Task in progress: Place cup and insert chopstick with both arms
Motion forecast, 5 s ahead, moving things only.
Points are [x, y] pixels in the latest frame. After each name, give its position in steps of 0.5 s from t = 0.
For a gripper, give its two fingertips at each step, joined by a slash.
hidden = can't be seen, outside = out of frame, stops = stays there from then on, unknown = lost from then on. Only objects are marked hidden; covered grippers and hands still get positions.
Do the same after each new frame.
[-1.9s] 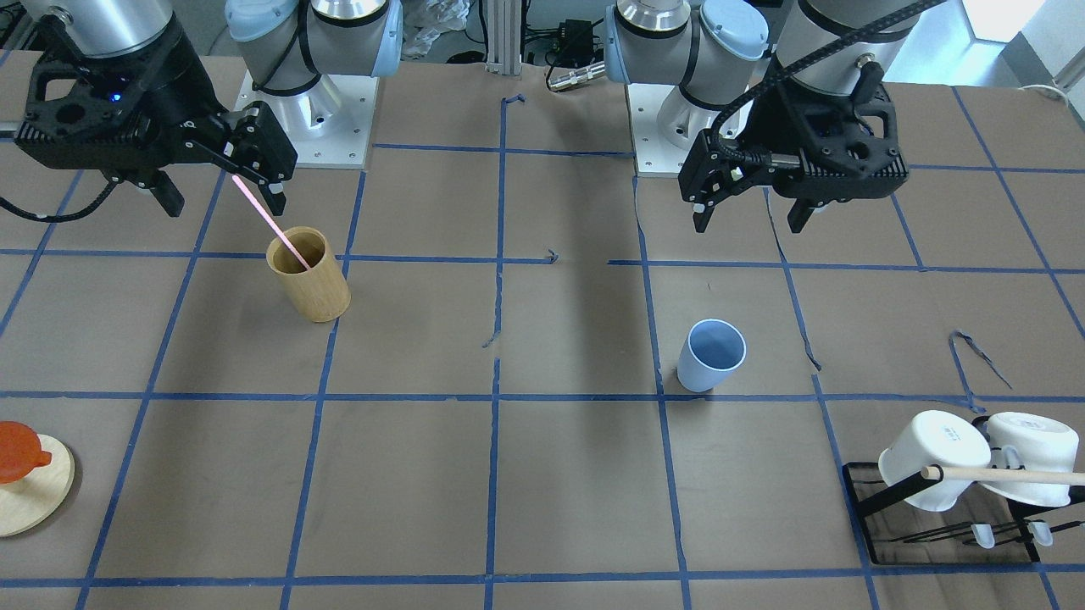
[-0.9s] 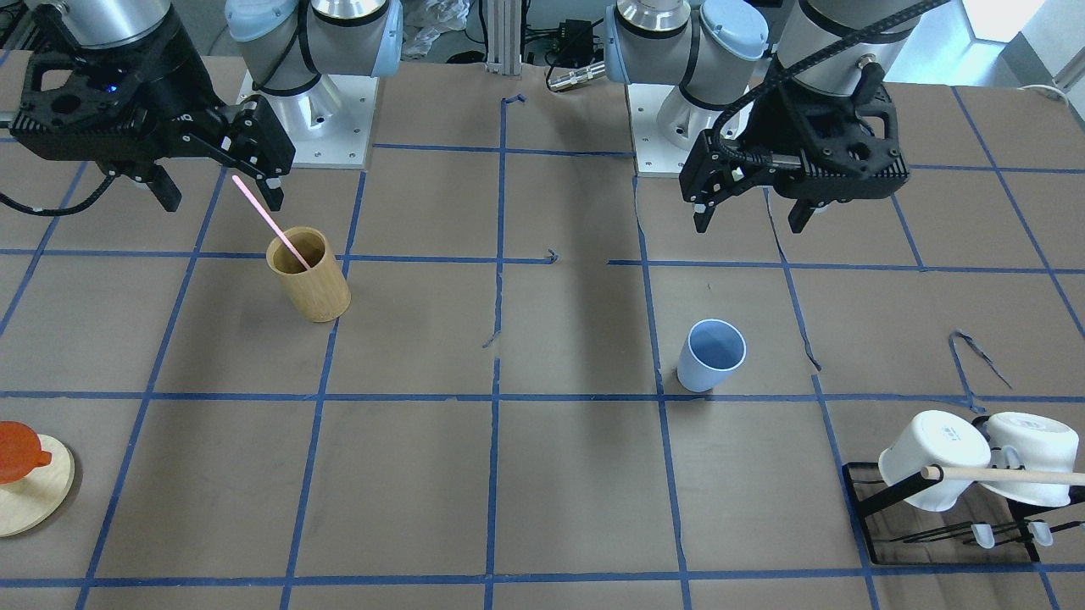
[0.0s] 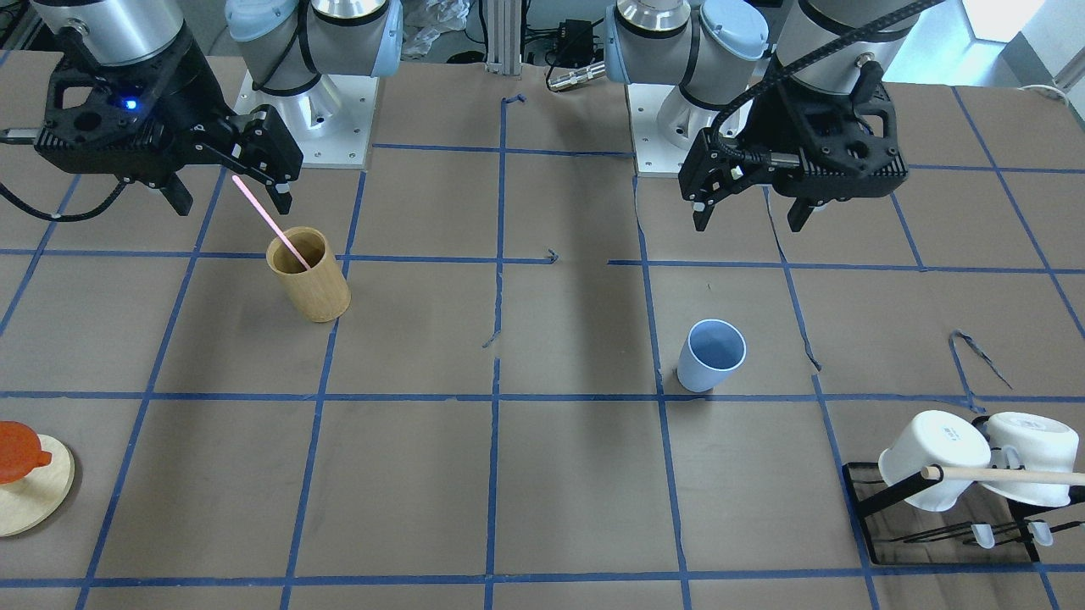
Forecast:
robot's left gripper: [788, 225]/[702, 225] [788, 225]/[702, 225] [789, 225]/[703, 226] [789, 225]/[703, 226] [789, 225]/[703, 226] [789, 225]/[703, 226] [767, 245]/[688, 246] [732, 301]/[665, 302] [716, 320]/[653, 321] [713, 345]/[652, 342] [701, 351]/[656, 347]
robot's right gripper: [284, 209]/[193, 209] [278, 202]/[183, 202] [273, 194]/[176, 199] [279, 193]/[185, 218] [281, 204]/[199, 243] [284, 224]/[203, 262] [270, 231]/[200, 275] [279, 208]/[221, 250] [284, 205]/[229, 244] [281, 193]/[229, 232] [282, 189]/[235, 227]

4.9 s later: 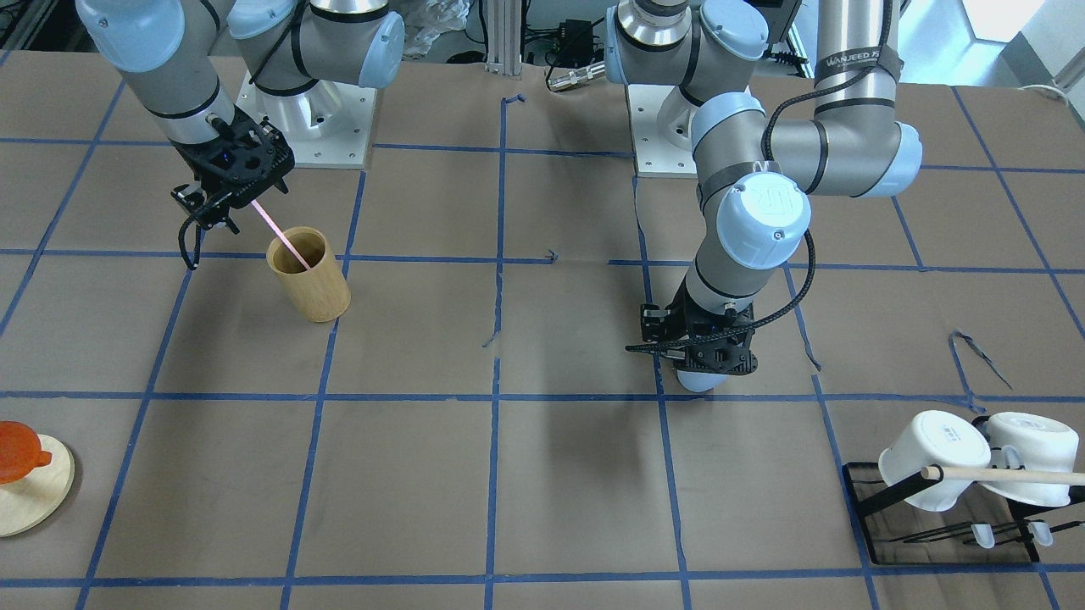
light blue cup: [710, 354] [704, 360] [689, 374] [637, 381] [568, 384] [503, 386] [497, 388] stops
pink chopstick: [283, 237] [283, 237] [283, 237] [283, 237] [283, 237] [282, 236] [269, 215] [255, 194] [289, 219] [340, 262] [385, 294]
robot's left gripper: [703, 350]/[654, 346] [681, 351]/[677, 351] [677, 362]/[674, 362] [600, 372]/[597, 372] [514, 373]/[511, 373] [476, 376]/[473, 375] [476, 380]/[469, 380] [549, 366]/[482, 362] [662, 276]/[579, 268] [752, 208]/[670, 200] [767, 203]/[686, 197]
robot's right gripper: [282, 189]/[235, 227] [279, 193]/[243, 223] [268, 202]/[248, 218] [266, 204]/[251, 215] [262, 206]/[257, 210] [258, 204]/[253, 207] [238, 187]/[232, 190] [220, 150]/[214, 154] [200, 147]/[193, 151] [288, 196]/[281, 199] [384, 242]/[377, 245]

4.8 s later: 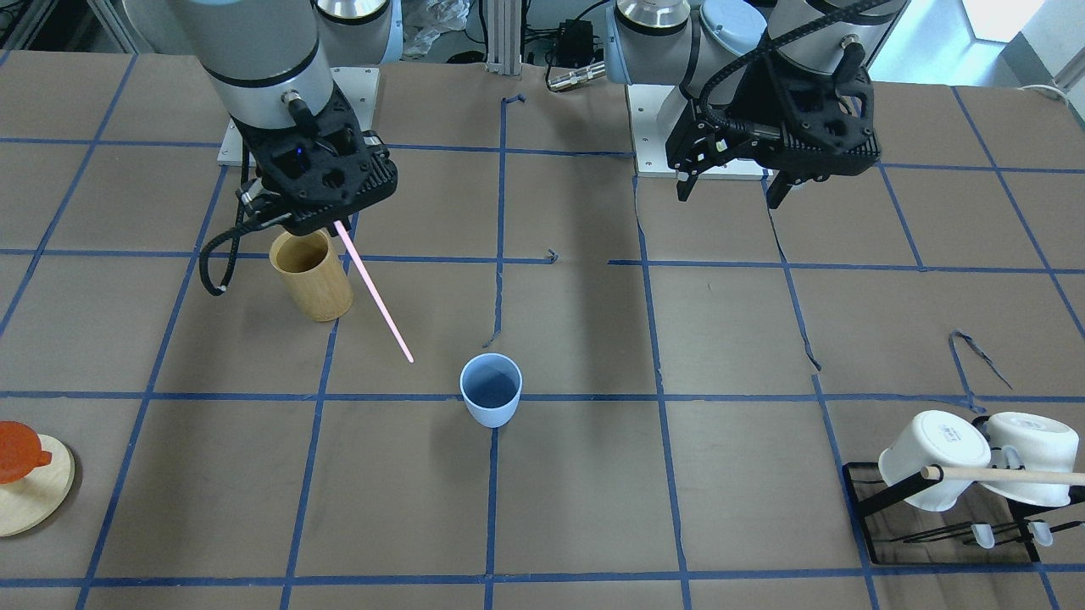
pink chopstick: [371, 288] [405, 303] [439, 318] [470, 334] [477, 354] [475, 362] [468, 363] stops
robot's right gripper: [343, 224]/[336, 227] [435, 263]/[429, 267] [445, 275]/[439, 279] [448, 285]/[442, 289] [453, 302]/[447, 306] [458, 314]/[452, 318] [470, 311]/[447, 328] [467, 314]/[424, 340] [346, 279]/[245, 309] [278, 222]/[174, 234] [279, 205]/[178, 216]

